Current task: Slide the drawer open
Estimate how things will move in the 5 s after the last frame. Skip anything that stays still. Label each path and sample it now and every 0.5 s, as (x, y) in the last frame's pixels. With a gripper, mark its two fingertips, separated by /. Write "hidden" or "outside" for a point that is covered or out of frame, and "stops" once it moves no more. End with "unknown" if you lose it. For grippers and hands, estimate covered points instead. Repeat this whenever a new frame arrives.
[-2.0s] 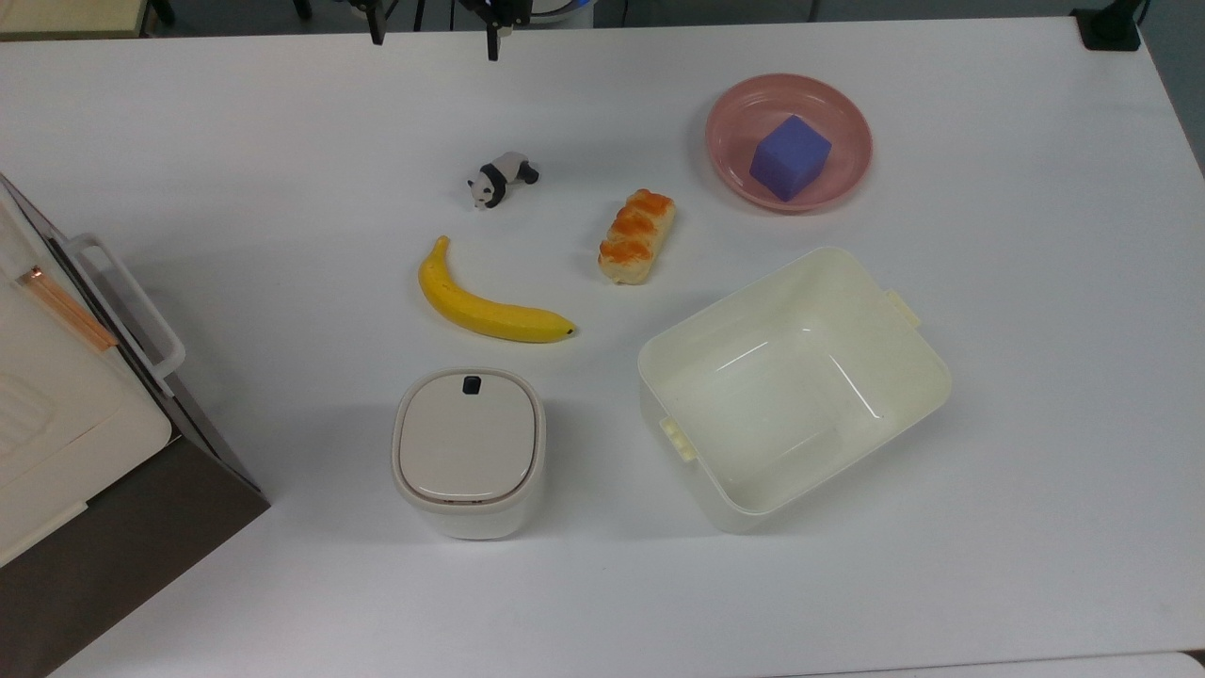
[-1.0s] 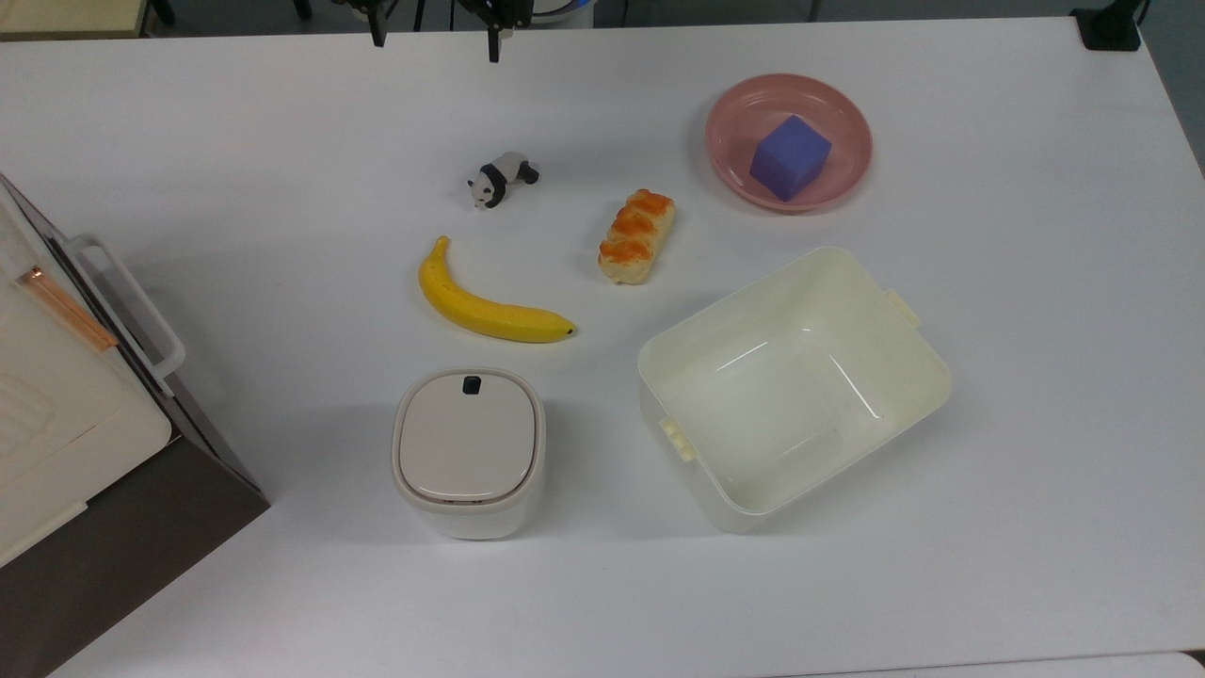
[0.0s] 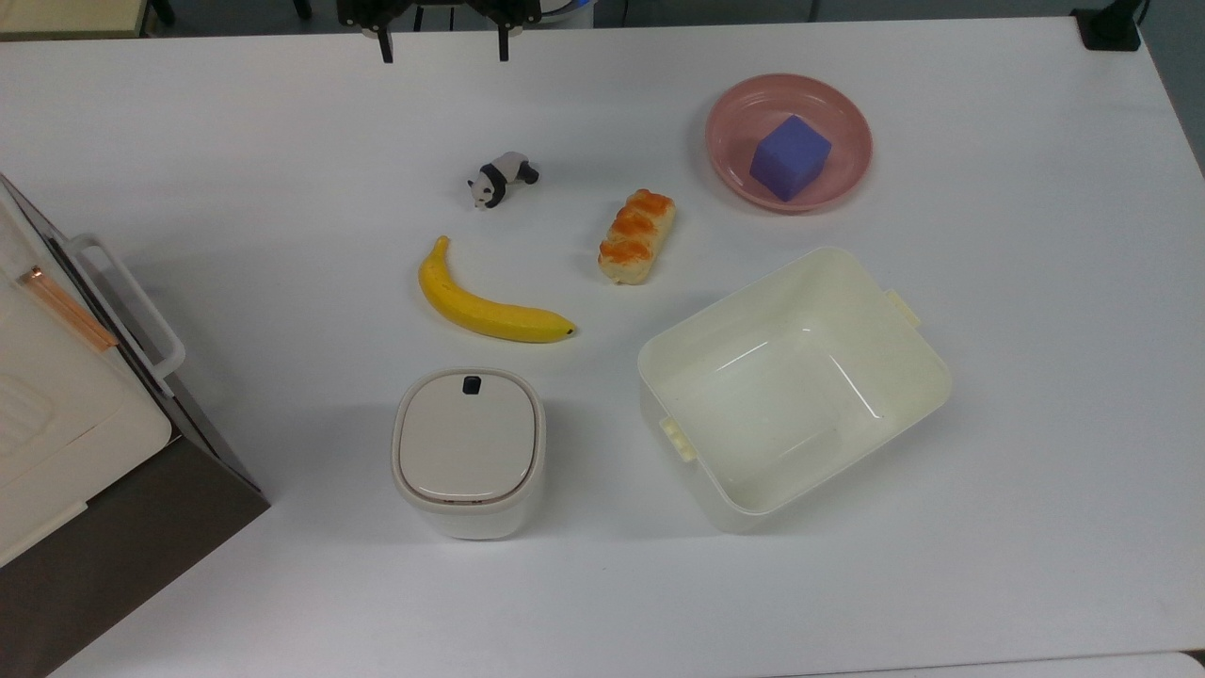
gripper: (393, 56)/(498, 56) (392, 59)/(496, 57) (385, 99)/(487, 90) (335, 164)/(435, 146) (318, 197)/(415, 172) (279, 205)/(373, 173) (251, 224)/(345, 192) (194, 261)/(290, 235) (137, 284)/(235, 263) (125, 302)/(213, 283) (119, 299)/(191, 284)

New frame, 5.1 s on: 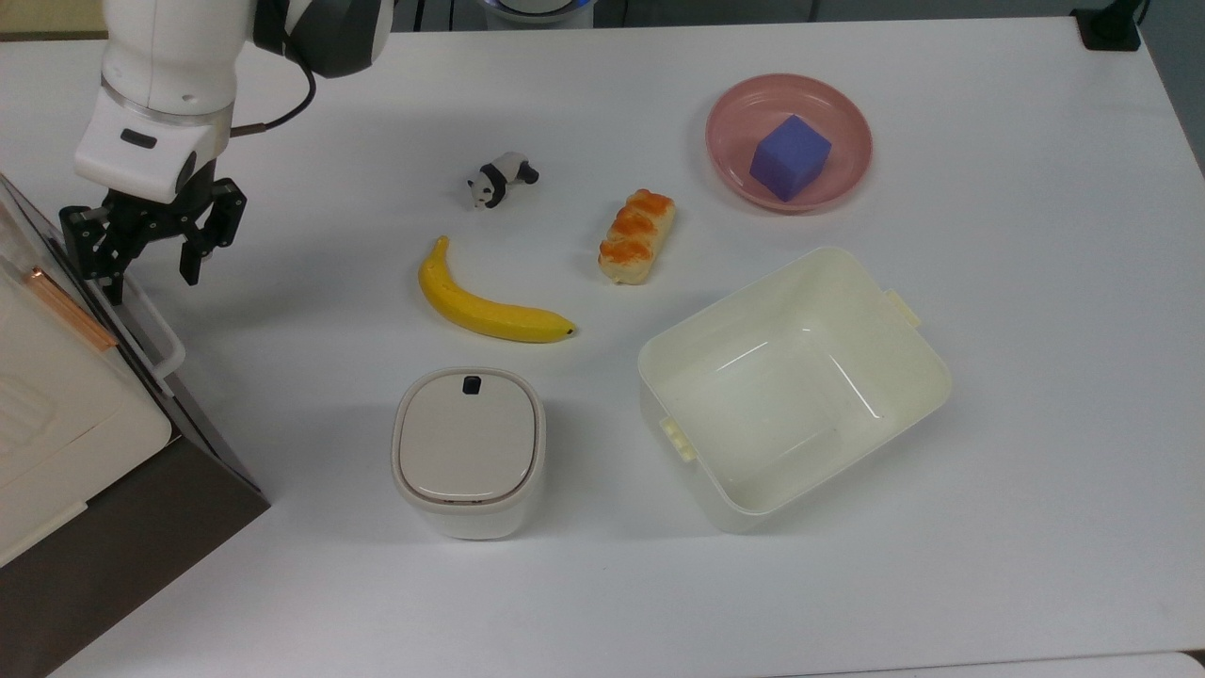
wooden drawer with white handle: (60, 347) (60, 346) (62, 345) (63, 345) (65, 344) (70, 342) (87, 332) (110, 320) (127, 311) (138, 303) (146, 299)
gripper: (114, 297)/(186, 282) (121, 304)/(186, 288) (127, 307)/(159, 300) (131, 310)/(156, 304) (137, 309)/(151, 306) (141, 309)/(155, 307) (159, 299)/(173, 297) (185, 285)/(199, 282) (202, 277)/(215, 274) (213, 271)/(227, 268) (226, 270)/(244, 267)

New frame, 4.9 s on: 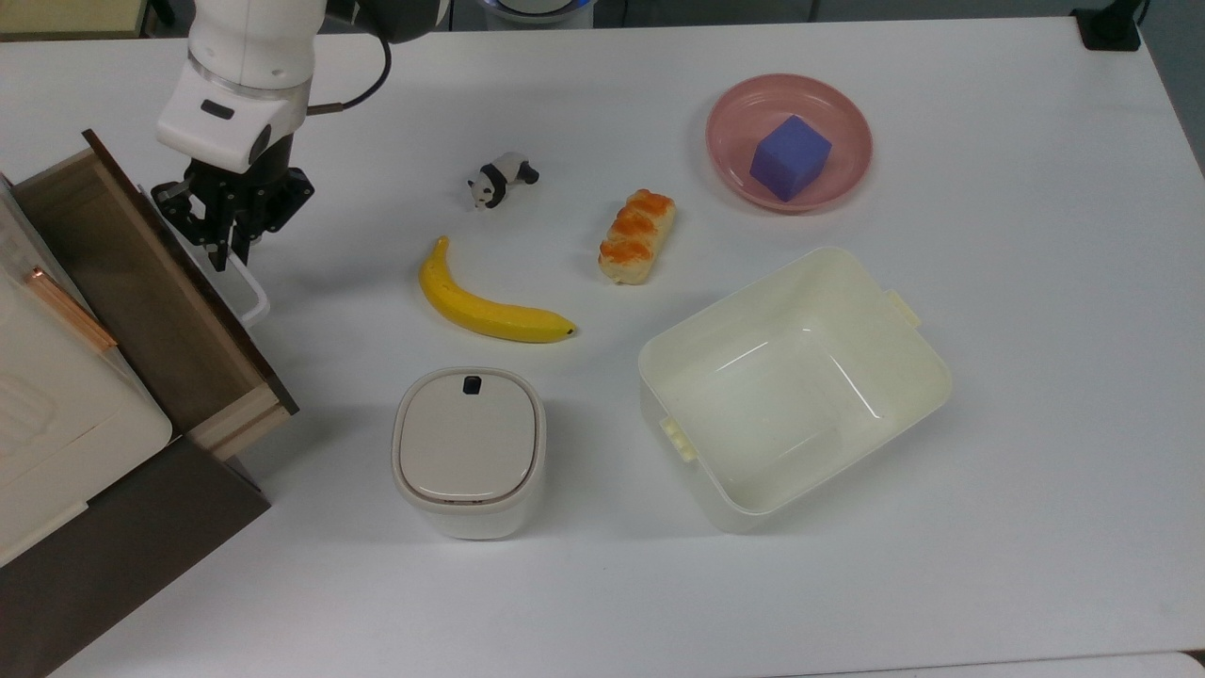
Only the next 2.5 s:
gripper: (220, 268)/(237, 265) (235, 275)/(294, 265) (292, 244)/(376, 231) (321, 202)/(420, 189) (351, 154)/(455, 153) (395, 94)/(498, 100)

